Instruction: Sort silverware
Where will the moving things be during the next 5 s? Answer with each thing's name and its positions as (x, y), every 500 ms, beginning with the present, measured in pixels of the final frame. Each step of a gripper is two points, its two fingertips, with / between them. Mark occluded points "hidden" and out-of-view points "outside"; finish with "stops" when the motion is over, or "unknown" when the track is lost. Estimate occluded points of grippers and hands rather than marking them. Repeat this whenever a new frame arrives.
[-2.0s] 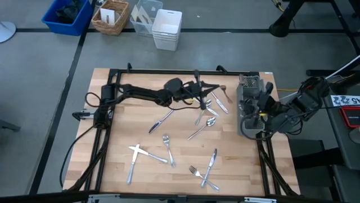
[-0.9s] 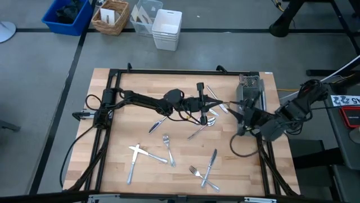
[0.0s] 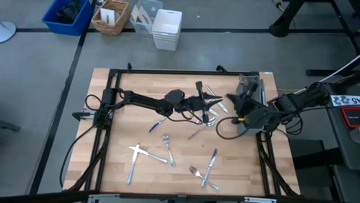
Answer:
silver fork: (236, 105) hidden hidden (244, 82) (245, 81) (245, 85) hidden hidden hidden hidden hidden
robot's left gripper: (222, 98)/(223, 99) (221, 100)/(222, 105) (221, 103)/(221, 108) (221, 103)/(221, 108) (216, 108)/(216, 113) (216, 108)/(216, 113) (215, 109)/(215, 114) (215, 109)/(215, 114) (214, 110)/(215, 114) (206, 111)/(206, 115) (201, 115)/(201, 119)
robot's right gripper: (227, 94)/(227, 94) (244, 75)/(244, 75) (254, 62)/(254, 62) (246, 56)/(246, 56) (257, 54)/(257, 54) (253, 62)/(254, 62) (251, 68)/(252, 68) (246, 70)/(247, 70) (245, 70)/(249, 69) (249, 70)/(253, 68) (244, 72)/(248, 70)

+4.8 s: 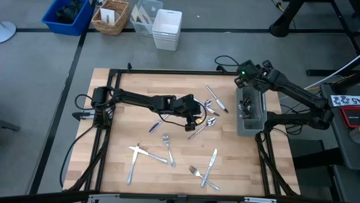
silver spoon: (203, 127) (203, 127) (203, 127) (203, 128) (204, 129) (204, 122) (205, 110) (206, 105) (206, 101) (206, 99) (206, 97)
robot's left gripper: (201, 113)/(201, 117) (206, 118)/(207, 122) (205, 123)/(206, 127) (204, 126)/(205, 130) (203, 126)/(204, 127) (205, 120)/(206, 121) (205, 108)/(205, 108) (204, 101)/(204, 101) (207, 97)/(207, 98) (208, 95)/(208, 96) (209, 94)/(209, 95)
robot's right gripper: (248, 71)/(252, 68) (242, 73)/(246, 70) (242, 73)/(246, 70) (241, 73)/(245, 71) (240, 75)/(243, 72) (227, 86)/(229, 83) (221, 91)/(222, 88) (221, 89)/(223, 86) (221, 91)/(222, 88) (220, 93)/(221, 90) (217, 89)/(218, 86)

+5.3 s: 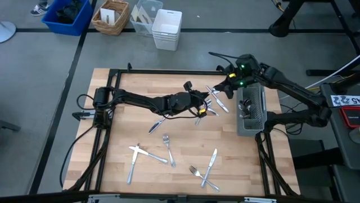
silver spoon: (206, 96) (206, 96) (206, 96) (218, 91) (232, 98) (230, 108) (232, 112) (254, 102) (257, 101) (256, 101) (251, 102)
robot's left gripper: (209, 94)/(209, 94) (208, 94)/(209, 95) (208, 94)/(210, 99) (193, 100)/(195, 105) (182, 104)/(184, 109) (181, 104)/(183, 109) (181, 105)/(183, 109) (182, 105)/(184, 110) (180, 107)/(183, 111) (180, 107)/(183, 111) (183, 106)/(185, 110)
robot's right gripper: (215, 89)/(216, 87) (214, 88)/(214, 88) (215, 87)/(215, 87) (228, 85)/(228, 84) (242, 91)/(242, 91) (241, 100)/(241, 99) (245, 102)/(245, 102) (270, 94)/(270, 94) (272, 96)/(272, 96) (271, 94)/(271, 94) (257, 98)/(257, 97)

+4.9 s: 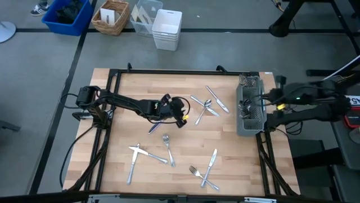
silver spoon: (251, 102) (248, 102) (246, 102) (242, 104) (236, 106) (231, 108) (227, 110) (225, 110) stops
robot's left gripper: (183, 106)/(185, 110) (185, 106)/(188, 109) (219, 98)/(220, 102) (235, 94)/(237, 99) (237, 99)/(238, 104) (238, 96)/(239, 101) (237, 98)/(238, 103) (237, 100)/(237, 102) stops
robot's right gripper: (260, 98)/(260, 97) (257, 94)/(257, 93) (254, 95)/(254, 94) (247, 96)/(247, 96) (243, 98)/(243, 97) (239, 100)/(238, 100) (237, 102)/(237, 101) (235, 102)/(235, 101) (235, 102)/(235, 100) (236, 103)/(236, 98) (236, 102)/(236, 96)

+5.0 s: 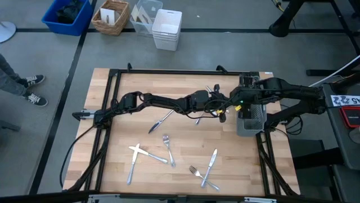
silver spoon: (223, 109) (223, 109) (223, 109) (225, 108) (229, 106) (233, 105) (242, 103) (247, 102) stops
robot's left gripper: (237, 100)/(237, 100) (238, 101)/(238, 102) (237, 101)/(238, 103) (237, 101)/(237, 102) (237, 101)/(237, 101) (237, 100)/(237, 100) (240, 102)/(240, 102) (239, 108)/(239, 108) (243, 109)/(243, 109) stops
robot's right gripper: (236, 102)/(236, 96) (236, 102)/(236, 101) (235, 102)/(235, 102) (235, 102)/(235, 101) (235, 104)/(235, 99) (237, 97)/(237, 92) (242, 90)/(243, 84) (243, 88)/(244, 82) (240, 86)/(241, 80) (239, 85)/(240, 79) (237, 86)/(238, 80)

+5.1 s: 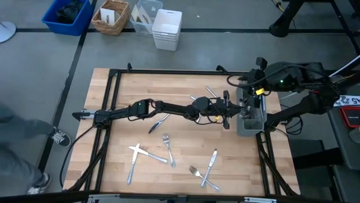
robot's left gripper: (245, 108)/(245, 109) (245, 109)/(245, 109) (244, 109)/(245, 111) (245, 109)/(246, 114) (247, 111)/(246, 114) (237, 98)/(236, 101) (199, 102)/(199, 105) (192, 131)/(192, 135) (187, 150)/(187, 154) (188, 161)/(190, 164) (189, 163)/(191, 167)
robot's right gripper: (237, 86)/(238, 80) (236, 86)/(237, 80) (236, 86)/(237, 80) (236, 86)/(237, 80) (238, 90)/(239, 84) (238, 101)/(238, 95) (236, 106)/(236, 100) (236, 114)/(235, 109) (232, 114)/(232, 109) stops

